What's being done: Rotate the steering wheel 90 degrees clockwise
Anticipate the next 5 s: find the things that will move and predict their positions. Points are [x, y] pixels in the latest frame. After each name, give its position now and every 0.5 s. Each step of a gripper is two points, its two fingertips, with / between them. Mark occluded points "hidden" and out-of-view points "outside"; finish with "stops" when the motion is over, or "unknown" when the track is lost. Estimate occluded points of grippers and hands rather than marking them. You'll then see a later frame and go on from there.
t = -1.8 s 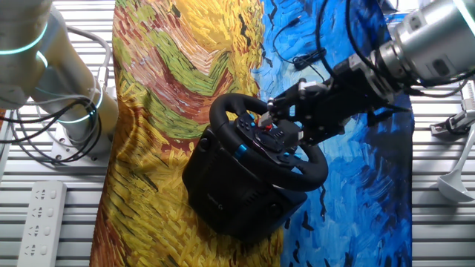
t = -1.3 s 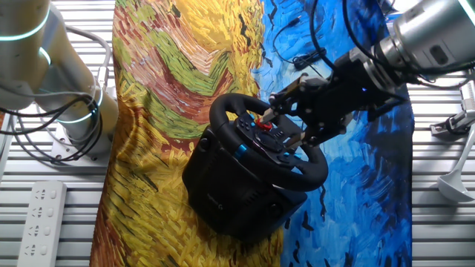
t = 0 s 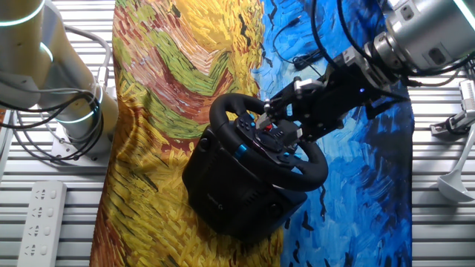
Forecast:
gripper: [258, 128]/[280, 142] [250, 133]/[273, 142] [248, 136]/[274, 142] stops

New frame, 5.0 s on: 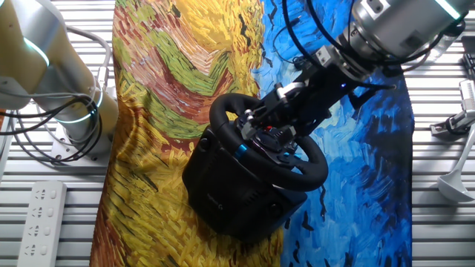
gripper: [246, 135]/[279, 142] [245, 133]/[284, 140] [235, 147]/[275, 153] [236, 149]/[272, 156] [235, 150]/[268, 158] [236, 149]/[269, 158] [236, 153]/[268, 156] [233, 159]/[263, 159] [235, 161]/[259, 160] [236, 161]/[258, 160] [237, 161]/[252, 160]

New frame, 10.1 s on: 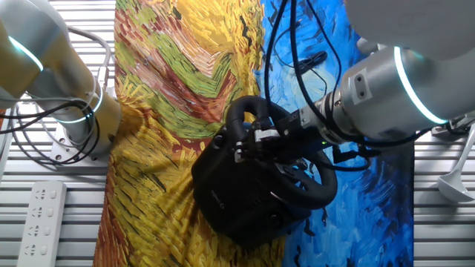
gripper: [239, 158]/[255, 161] [238, 158]/[255, 161] [238, 158]/[255, 161] [238, 154]/[255, 158] [238, 152]/[254, 156] [238, 148]/[254, 153] [238, 144]/[254, 150] [239, 138]/[253, 144] [239, 133]/[253, 140] [239, 129]/[252, 137] [240, 125]/[252, 134]

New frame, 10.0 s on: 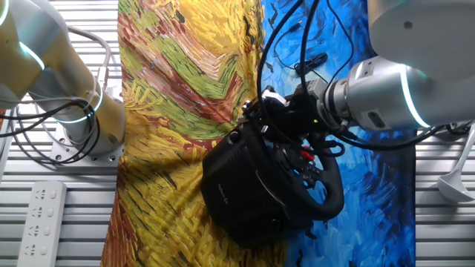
gripper: [241, 123]/[250, 132] [240, 123]/[250, 132] [242, 123]/[251, 132] [242, 121]/[251, 131] [245, 115]/[253, 126] [248, 110]/[255, 120] [253, 107]/[259, 117] [254, 105]/[261, 115] stops

